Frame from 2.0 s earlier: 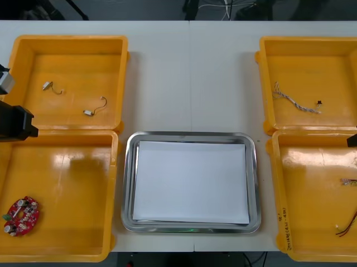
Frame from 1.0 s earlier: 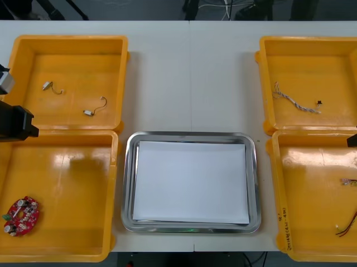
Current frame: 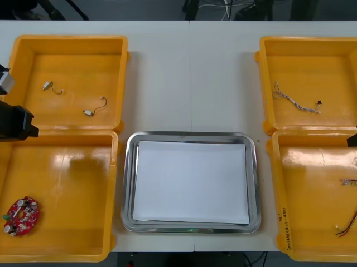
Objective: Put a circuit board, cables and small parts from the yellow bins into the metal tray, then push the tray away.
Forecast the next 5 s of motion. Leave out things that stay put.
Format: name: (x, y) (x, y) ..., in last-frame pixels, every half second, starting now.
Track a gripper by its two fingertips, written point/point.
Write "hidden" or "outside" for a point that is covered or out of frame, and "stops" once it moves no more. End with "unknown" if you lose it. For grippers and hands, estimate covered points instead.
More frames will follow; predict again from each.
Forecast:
robot's left gripper: (37, 134)/(17, 135) (37, 134)/(17, 135) (37, 134)/(17, 135) (37, 134)/(17, 135) (37, 134)/(17, 135) (37, 134)/(17, 135) (37, 134)/(17, 135) (37, 134)/(17, 135) (38, 141)/(17, 143) (31, 141)/(10, 144) (20, 141)/outside
robot's right gripper: (348, 144)/outside (348, 144)/outside (348, 144)/outside (348, 144)/outside (348, 144)/outside (348, 144)/outside (348, 144)/outside (351, 143)/outside outside outside outside

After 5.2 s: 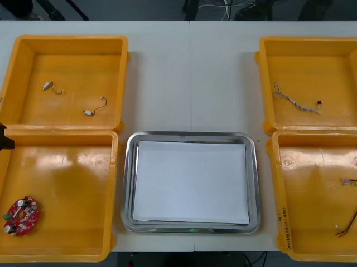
robot's left gripper: (13, 145)/outside (10, 162)/outside (6, 174)/outside outside outside outside outside (6, 199)/outside (10, 204)/outside (12, 206)/outside (16, 209)/outside
robot's right gripper: outside outside outside outside (353, 194)/outside (352, 197)/outside (352, 198)/outside (351, 197)/outside outside outside outside

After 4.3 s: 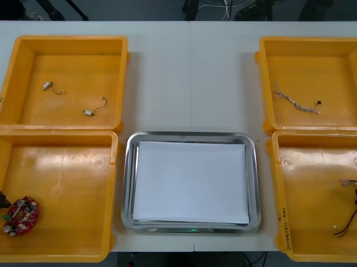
red round circuit board: (21, 216) (21, 218) (20, 219) (20, 220) (20, 219) (15, 213) (8, 200) (13, 172) (30, 153) (64, 149) (96, 154)
red and black wire harness: (351, 206) hidden hidden hidden hidden hidden (348, 138) (329, 145) (319, 147) (313, 145) (303, 146)
robot's left gripper: (10, 205)/outside (15, 208)/outside (12, 213)/(3, 221) (8, 216)/(6, 218) (10, 216)/(8, 217) (9, 211)/(7, 213) outside outside (14, 139)/(11, 140) (59, 131)/(56, 131) (91, 136)/(89, 136)
robot's right gripper: outside outside outside outside outside outside (355, 134)/(356, 134) (327, 140)/(328, 140) (314, 141)/(315, 141) (310, 137)/(311, 137) (298, 138)/(298, 138)

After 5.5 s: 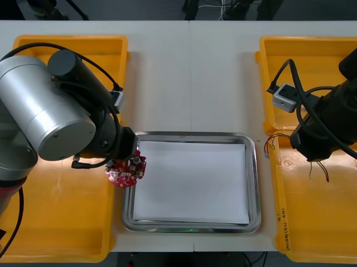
red round circuit board: (126, 168) (137, 181) (142, 193) (146, 197) (146, 201) (148, 205) (151, 204) stops
red and black wire harness: (298, 151) (298, 152) (298, 152) (298, 152) (298, 152) (298, 152) (297, 152) (289, 153) (270, 155) (250, 161) (227, 181)
robot's left gripper: (123, 149)/(121, 149) (134, 160)/(132, 160) (138, 174)/(136, 173) (143, 178)/(141, 178) (144, 183)/(142, 183) (146, 186)/(144, 186) (156, 187)/(140, 185) (158, 187)/(141, 184) (148, 170)/(130, 167) (139, 135)/(119, 133) (116, 112)/(96, 114)
robot's right gripper: (293, 144)/(294, 144) (292, 145)/(293, 144) (293, 144)/(293, 144) (293, 144)/(293, 144) (293, 144)/(293, 144) (293, 144)/(293, 144) (293, 144)/(293, 144) (291, 144)/(291, 144) (284, 149)/(284, 149) (240, 151)/(241, 150) (218, 177)/(218, 176)

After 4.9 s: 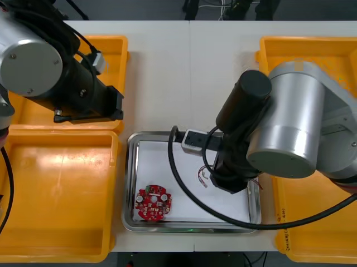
red and black wire harness: (229, 177) (223, 197) (217, 204) (214, 209) (214, 205) (214, 202) stops
robot's left gripper: (121, 115)/(101, 117) (91, 101)/(72, 103) (67, 93)/(48, 95) (55, 97)/(35, 101) (45, 96)/(26, 101) (46, 84)/(28, 90) (46, 85)/(29, 88) (47, 82)/(30, 83) (52, 82)/(36, 83) (52, 87)/(36, 88) (52, 86)/(38, 87)
robot's right gripper: (220, 170)/(221, 170) (217, 188)/(217, 188) (209, 198)/(209, 197) (203, 205)/(203, 205) (202, 211)/(206, 194) (202, 208)/(207, 190) (210, 179)/(217, 161) (229, 129)/(240, 114) (272, 88)/(289, 79) (310, 77)/(330, 73) (336, 75)/outside

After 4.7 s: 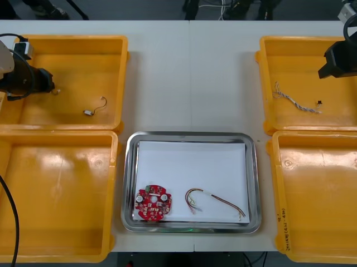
small white part with wire: (50, 88) hidden hidden hidden (44, 80) (55, 82) (66, 84) (94, 102) (121, 119) (146, 136) (156, 149)
robot's left gripper: (52, 86)/(36, 87) (49, 86)/(44, 87) (49, 86)/(45, 87) (45, 92)/(41, 92) (39, 80)/(35, 80) (38, 82)/(34, 81) (60, 83)/(55, 83) (95, 96)/(90, 96) (122, 114)/(117, 114) (140, 135)/(135, 134) (149, 146)/(145, 145)
robot's right gripper: (321, 76)/(342, 74) (343, 77)/outside (345, 86)/outside (332, 83)/(353, 85) (322, 81)/(340, 79) (312, 81)/(327, 75) (298, 87)/(310, 77) (289, 97)/(300, 88) (286, 101)/(297, 92) (282, 99)/(293, 90) (283, 105)/(293, 95)

